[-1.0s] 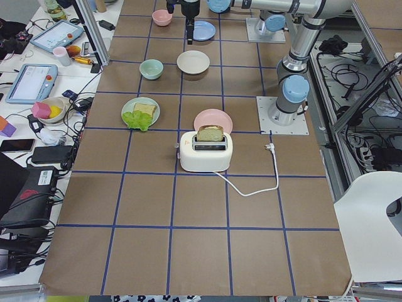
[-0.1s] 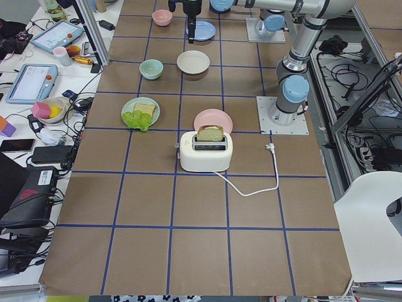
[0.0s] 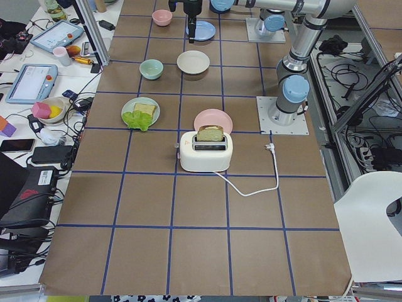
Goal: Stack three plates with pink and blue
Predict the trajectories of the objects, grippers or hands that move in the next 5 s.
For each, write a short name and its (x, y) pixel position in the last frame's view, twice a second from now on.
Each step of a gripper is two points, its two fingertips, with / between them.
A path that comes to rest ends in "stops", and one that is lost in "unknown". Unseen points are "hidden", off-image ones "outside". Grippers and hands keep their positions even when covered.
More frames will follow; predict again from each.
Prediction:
pink plate: (213, 122) (213, 122) (213, 122) (213, 122) (212, 121) (211, 120) (209, 117) (203, 100) (196, 84) (190, 68) (191, 65)
left gripper: (192, 43)/(192, 42) (194, 53)/(194, 51) (204, 80)/(204, 78) (214, 106)/(213, 104) (213, 108)/(212, 106) (211, 108)/(211, 106) (209, 105)/(209, 104) (204, 88)/(204, 86) (198, 70)/(198, 69) (193, 54)/(193, 53) (193, 51)/(193, 49)

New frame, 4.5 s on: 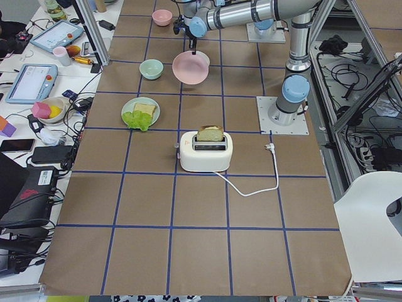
blue plate: hidden hidden hidden (193, 22) (191, 32) (190, 43) (191, 49) (192, 52) (192, 55) (193, 58) (193, 59)
left gripper: (193, 54)/(193, 53) (193, 51)/(193, 49) (192, 48)/(192, 46) (191, 45)/(191, 43) stops
right gripper: (200, 14)/(200, 13) (198, 13)/(198, 11) (197, 12)/(197, 10) (196, 13)/(196, 11) (195, 23)/(195, 21) (194, 32)/(194, 31) (195, 38)/(195, 36) (196, 41)/(196, 40) (197, 43)/(197, 42) (197, 46)/(197, 44) outside

